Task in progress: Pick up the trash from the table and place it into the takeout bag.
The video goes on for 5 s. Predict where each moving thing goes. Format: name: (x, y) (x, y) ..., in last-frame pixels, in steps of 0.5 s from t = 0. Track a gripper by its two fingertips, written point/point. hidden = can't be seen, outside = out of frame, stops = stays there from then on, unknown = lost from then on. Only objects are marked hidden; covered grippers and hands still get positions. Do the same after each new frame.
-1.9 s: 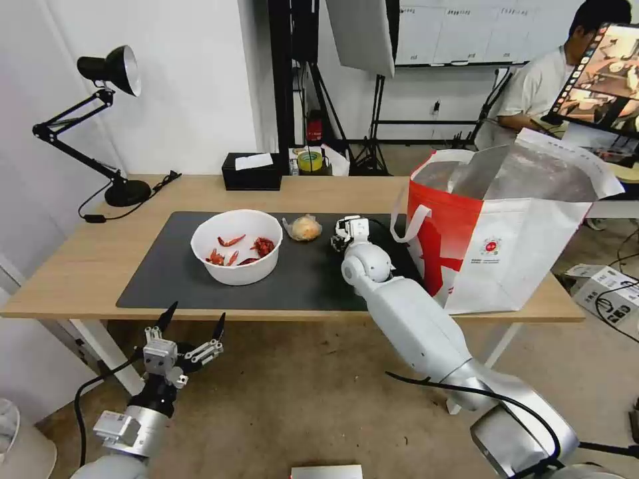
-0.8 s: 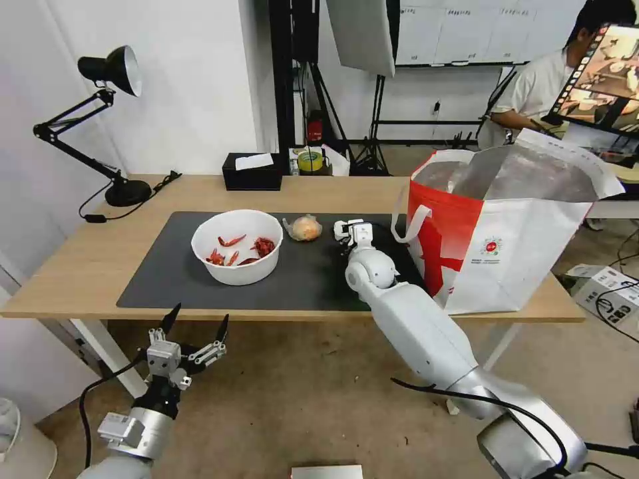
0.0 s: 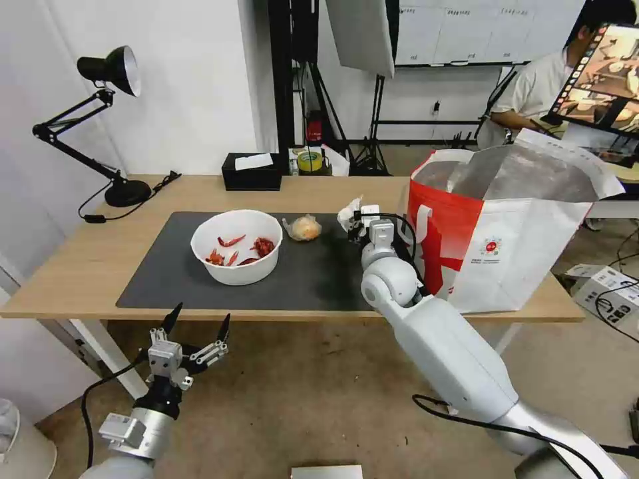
crumpled white tissue: (350, 214) (346, 199) (344, 185) (349, 172) (361, 161) (399, 156) (437, 151) (467, 148) hidden hidden hidden
robot's right gripper: (360, 216)/(360, 216) (356, 203)/(356, 203) (353, 184)/(353, 184) (355, 173)/(355, 173) (358, 170)/(358, 170) (375, 149)/(374, 149) (443, 124)/(443, 124) (484, 147)/(477, 145) (499, 150)/(463, 141) (494, 156)/(443, 144) (431, 159)/(384, 160)

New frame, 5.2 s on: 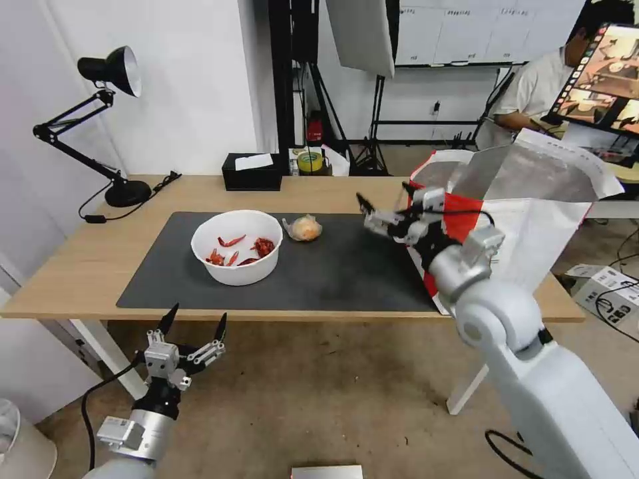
robot's left gripper: (175, 307)/(225, 316) (180, 305)/(230, 313) (181, 307)/(230, 315) (184, 310)/(232, 321) (185, 314)/(233, 324) (186, 316)/(234, 326) (184, 316)/(233, 327) (180, 317)/(229, 327) stops
robot's right gripper: (409, 175)/(364, 183) (412, 242)/(368, 258) (423, 284)/(380, 296) (434, 309)/(390, 317) (434, 310)/(390, 318) (416, 291)/(372, 299) (364, 234)/(323, 246) (336, 197)/(299, 205) (324, 208)/(292, 217) (319, 217)/(288, 228) (315, 223)/(289, 233)

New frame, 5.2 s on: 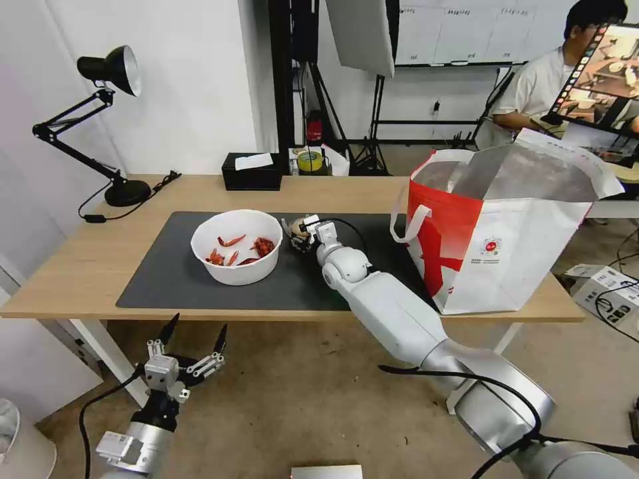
bun in clear plastic wrap: (301, 229) (309, 223) (331, 218) (380, 177) (473, 129) (522, 124) (521, 139) hidden hidden hidden hidden
robot's right gripper: (314, 227)/(295, 234) (317, 219)/(312, 220) (334, 213)/(330, 214) (371, 185)/(368, 185) (487, 110)/(483, 110) (527, 120)/(522, 119) (534, 145)/(509, 142) (544, 155)/(486, 148) (537, 149)/(476, 143) (528, 156)/(468, 150) (451, 182)/(401, 189)

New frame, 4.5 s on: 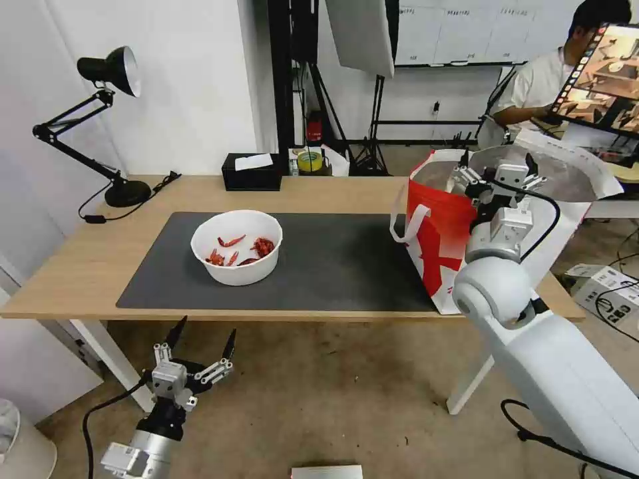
robot's left gripper: (185, 320)/(235, 332) (184, 317)/(235, 329) (184, 317)/(235, 329) (186, 322)/(237, 336) (187, 326)/(237, 340) (187, 325)/(237, 340) (186, 321)/(236, 336) (174, 275)/(224, 291) (170, 238)/(217, 249) (169, 240)/(209, 239) (181, 240)/(217, 234)
robot's right gripper: (528, 156)/(468, 150) (451, 182)/(401, 189) (425, 255)/(382, 273) (449, 311)/(406, 324) (443, 320)/(400, 331) stops

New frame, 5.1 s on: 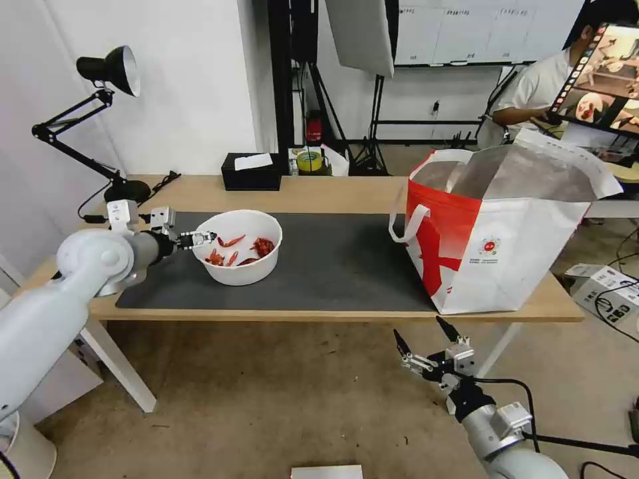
white bowl with crayfish shells: (237, 247) (237, 247) (236, 247) (236, 246) (236, 246) (239, 247) (257, 225) (336, 140) (381, 122) (417, 134) (453, 146)
robot's left gripper: (179, 239)/(215, 234) (179, 241)/(215, 234) (188, 247)/(223, 239) (193, 250)/(219, 245) (201, 250)/(208, 248) (206, 245)/(206, 245) (222, 214)/(222, 214) (291, 135)/(291, 135) (336, 108)/(337, 108) (404, 102)/(404, 101) (427, 112)/(428, 112)

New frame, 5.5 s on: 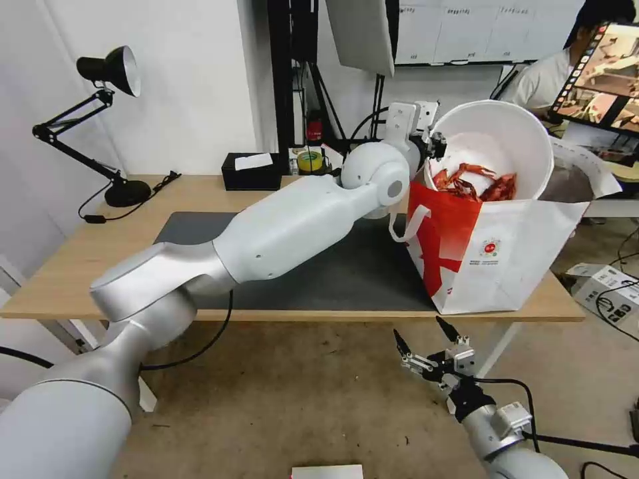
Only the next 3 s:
white bowl with crayfish shells: (488, 159) (474, 181) (462, 200) stops
robot's left gripper: (442, 134)/(442, 134) (447, 148)/(467, 151) (420, 135)/(466, 143) (320, 146)/(365, 165) (216, 208)/(261, 224) (161, 265)/(210, 271) (127, 307)/(179, 305)

